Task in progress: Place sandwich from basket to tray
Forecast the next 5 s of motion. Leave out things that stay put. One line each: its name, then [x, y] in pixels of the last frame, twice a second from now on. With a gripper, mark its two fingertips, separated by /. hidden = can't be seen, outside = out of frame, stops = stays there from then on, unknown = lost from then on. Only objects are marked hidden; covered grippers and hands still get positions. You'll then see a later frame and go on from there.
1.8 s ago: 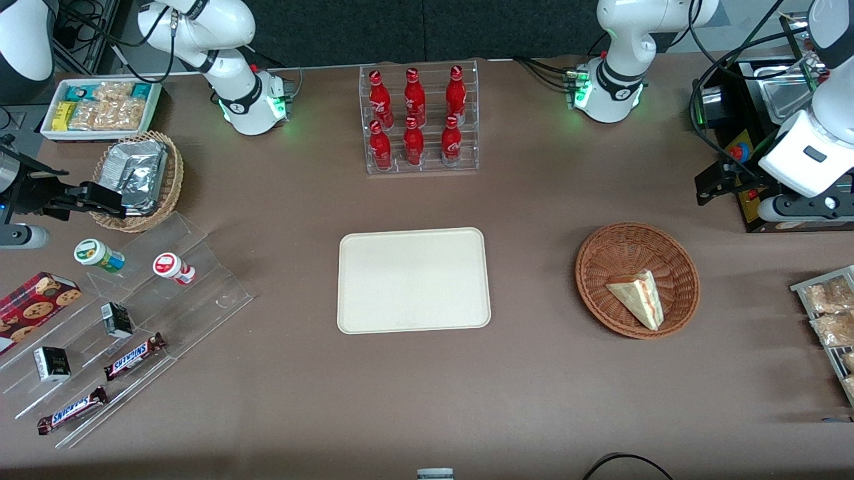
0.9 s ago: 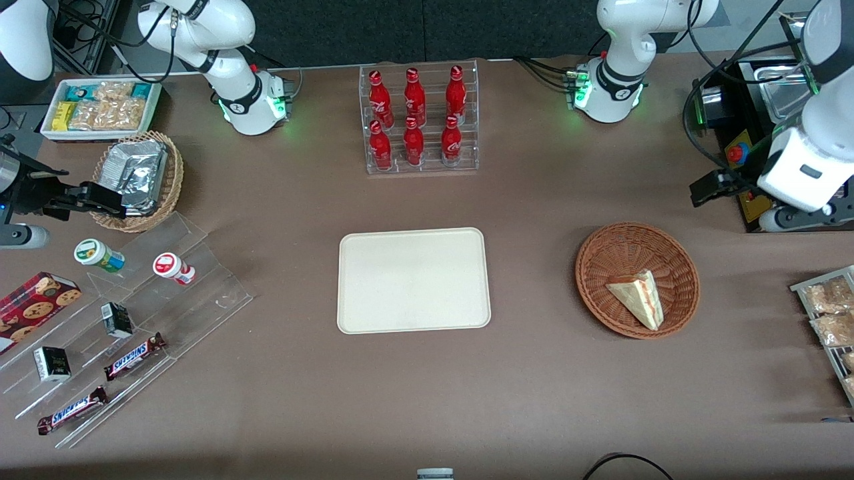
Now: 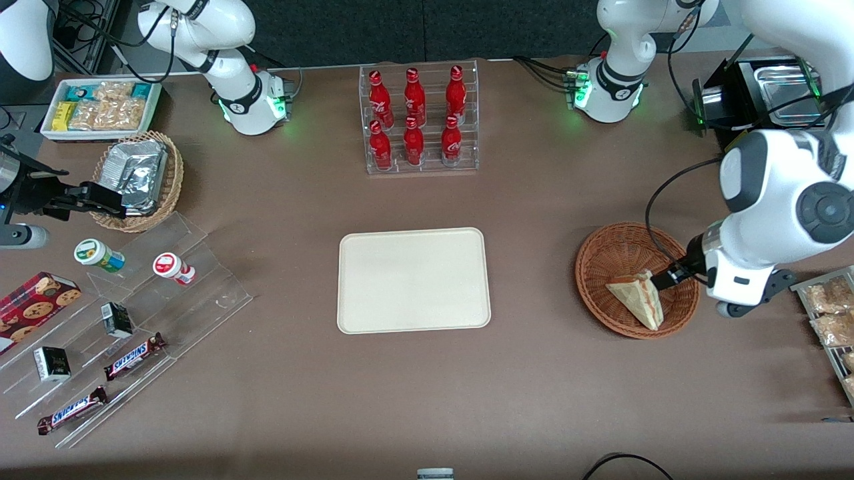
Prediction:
triangular sandwich: [638, 297] [638, 297] [638, 297] [640, 300] [642, 302] [637, 302] [569, 288] [508, 279] [455, 276] [421, 277] [417, 281]
gripper: [657, 280]/[692, 257] [641, 289]/[674, 267] [632, 288]/[661, 266] [624, 292]/[652, 270] [627, 291]/[642, 279] [633, 291]/[643, 283] [566, 268]/[577, 262] [480, 247]/[487, 245] [429, 255]/[436, 254] [420, 255]/[426, 255] [416, 265]/[424, 265]

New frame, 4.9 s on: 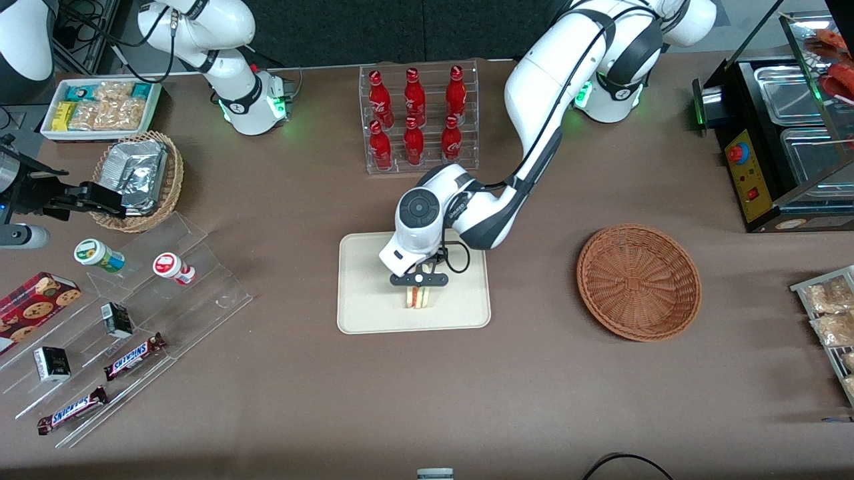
gripper: [417, 264]/[423, 264] [405, 266]/[429, 266] [428, 278]/[466, 274] [503, 277]/[543, 275] [579, 259]/[621, 262] [633, 238]/[677, 240] [664, 204]/[713, 203] [682, 188]/[735, 188] [689, 192]/[744, 192] stops

